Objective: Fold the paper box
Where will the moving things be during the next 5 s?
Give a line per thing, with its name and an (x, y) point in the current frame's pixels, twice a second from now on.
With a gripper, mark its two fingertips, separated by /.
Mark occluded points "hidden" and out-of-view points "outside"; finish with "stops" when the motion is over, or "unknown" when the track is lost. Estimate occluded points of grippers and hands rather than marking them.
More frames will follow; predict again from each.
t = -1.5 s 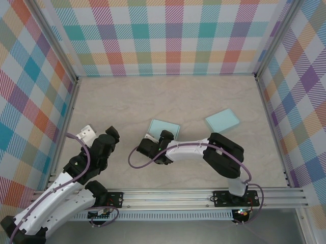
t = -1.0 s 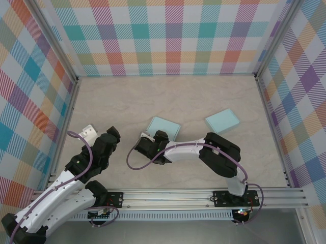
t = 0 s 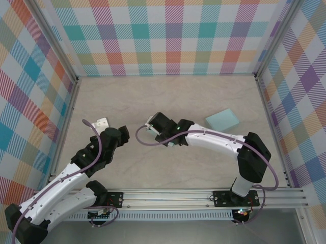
light blue paper box: (164, 133) (163, 137) (163, 141) (162, 144) (162, 142) (162, 141) (162, 141) (162, 141) (161, 140) (161, 139) (163, 139)
robot's left gripper: (102, 134)/(121, 128) (119, 124)/(135, 125) (137, 118)/(146, 124) (142, 122)/(148, 127) (147, 126)/(148, 127) (147, 129)/(147, 129) (146, 129)/(147, 130) (146, 130)/(147, 130) (145, 130)/(145, 131) (146, 129)/(148, 130) (146, 131)/(148, 131)
robot's right gripper: (163, 131)/(163, 131) (167, 136)/(167, 136) (164, 137)/(164, 137) (163, 136)/(163, 136) (162, 135)/(162, 135) (162, 133)/(167, 128) (180, 130)/(187, 128) (179, 134)/(186, 132) (175, 135)/(179, 135) (178, 132)/(179, 132) (178, 128)/(178, 128)

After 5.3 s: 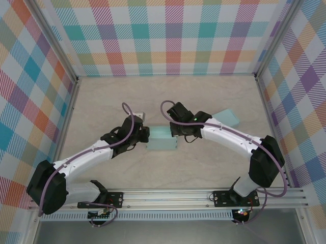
light blue paper box: (162, 138) (160, 137) (158, 136) (157, 135) (159, 136) (157, 136) stops
robot's left gripper: (145, 130)/(147, 130) (143, 129)/(144, 129) (141, 129)/(142, 129) (141, 129)/(142, 129) (141, 129)/(142, 129) (140, 130)/(141, 130) stops
robot's right gripper: (177, 128)/(177, 128) (172, 127)/(174, 127) (169, 128)/(172, 127) (167, 126)/(171, 126) (167, 128)/(173, 128) (169, 130)/(171, 130) stops

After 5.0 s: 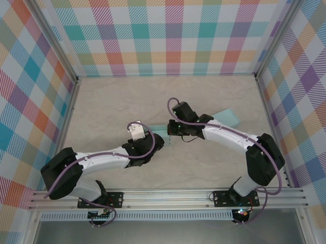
light blue paper box: (156, 136) (155, 137) (153, 133) (154, 129) (155, 126) (154, 128) stops
robot's left gripper: (139, 131)/(139, 131) (138, 132)/(139, 132) (135, 133)/(146, 130) (127, 131)/(144, 125) (119, 117)/(135, 109) (131, 104)/(142, 106) (132, 114)/(139, 117) (134, 118)/(137, 119) (139, 119)/(139, 119) (139, 122)/(140, 122) (138, 125)/(138, 125)
robot's right gripper: (169, 130)/(169, 130) (170, 130)/(170, 130) (170, 130)/(171, 130) (171, 130)/(172, 130) (170, 128)/(170, 128) (169, 128)/(170, 128) (169, 128)/(169, 128) (169, 128)/(169, 127) (167, 128)/(173, 127) (172, 123)/(179, 121) (171, 124)/(176, 123)

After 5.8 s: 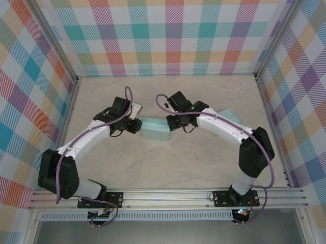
light blue paper box: (155, 129) (156, 127) (156, 126) (157, 125) (162, 126) (160, 127) (159, 127) stops
robot's left gripper: (136, 123)/(139, 125) (133, 115)/(139, 118) (139, 116)/(139, 116) (141, 118)/(141, 118) (144, 125)/(145, 125) (144, 124)/(144, 125) (143, 125)/(143, 125) (139, 127)/(148, 129) (130, 124)/(147, 123) (134, 125)/(147, 123) (136, 127)/(146, 124)
robot's right gripper: (172, 123)/(172, 123) (171, 122)/(171, 122) (170, 122)/(170, 122) (171, 120)/(171, 120) (172, 114)/(172, 114) (173, 117)/(173, 117) (173, 121)/(173, 121) (172, 123)/(173, 123) (171, 124)/(171, 124) (171, 125)/(172, 124) (166, 123)/(177, 121)

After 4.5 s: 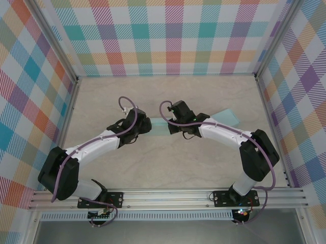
light blue paper box: (157, 127) (156, 127) (156, 127) (156, 127) (156, 127) (156, 127) (156, 127) (156, 127) (156, 127) (156, 126) (158, 120)
robot's left gripper: (135, 125)/(147, 123) (136, 127)/(146, 124) (136, 127)/(146, 124) (134, 128)/(147, 125) (131, 125)/(143, 120) (136, 125)/(142, 123) (132, 116)/(149, 119) (143, 111)/(154, 126) (147, 112)/(155, 128) (151, 115)/(155, 127) (152, 114)/(154, 120)
robot's right gripper: (171, 125)/(172, 124) (166, 123)/(177, 121) (169, 119)/(176, 119) (169, 120)/(173, 121) (169, 120)/(173, 121) (169, 120)/(173, 121) (169, 120)/(173, 121) (169, 121)/(173, 121) (169, 121)/(173, 121) (170, 121)/(174, 121) (175, 119)/(181, 120)

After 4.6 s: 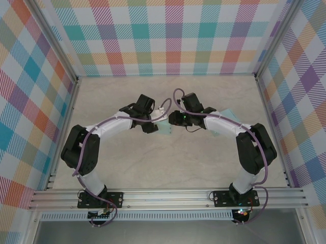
light blue paper box: (156, 126) (158, 119) (160, 113) stops
robot's left gripper: (151, 115)/(155, 127) (152, 113)/(154, 120) (159, 109)/(163, 118) (158, 111)/(165, 128) (127, 113)/(144, 124) (94, 126)/(114, 124) (91, 128)/(110, 125) (97, 125)/(116, 123) (105, 123)/(122, 123) (103, 120)/(120, 119) (103, 120)/(120, 119)
robot's right gripper: (170, 121)/(174, 121) (177, 117)/(185, 118) (195, 117)/(215, 118) (204, 122)/(224, 121) (205, 126)/(225, 123) (212, 125)/(231, 123) (213, 122)/(232, 120) (214, 122)/(233, 120) (216, 121)/(235, 120) (213, 122)/(230, 121) (217, 115)/(234, 115)

